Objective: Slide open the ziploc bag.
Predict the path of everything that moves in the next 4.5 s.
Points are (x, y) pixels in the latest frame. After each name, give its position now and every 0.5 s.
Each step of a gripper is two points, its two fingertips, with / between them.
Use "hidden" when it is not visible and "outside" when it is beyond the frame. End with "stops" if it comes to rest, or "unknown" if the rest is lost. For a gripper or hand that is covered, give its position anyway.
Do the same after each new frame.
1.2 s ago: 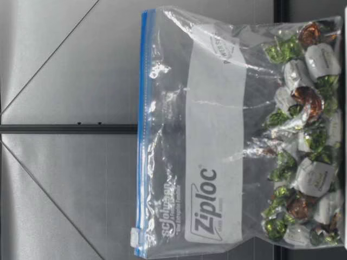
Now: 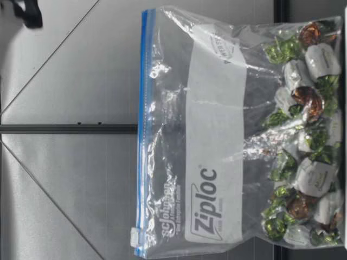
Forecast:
clear ziploc bag of candies: (234, 134) (233, 134) (232, 133) (232, 132) (232, 132) (232, 132) (232, 132) (233, 131) (236, 128) (239, 127)
left gripper: outside outside (74, 204)/(86, 197) (103, 242)/(116, 230) (119, 250)/(134, 233) (129, 241)/(136, 234) (138, 173)/(139, 171) (145, 90)/(141, 91) (148, 24)/(140, 27) (153, 18)/(145, 21)
right gripper: outside outside (157, 238)/(154, 241) (153, 237)/(151, 239) (153, 237)/(151, 239) (154, 238)/(152, 240) (158, 237)/(156, 240) (164, 236)/(161, 239) (169, 235)/(166, 238) (169, 233)/(166, 236)

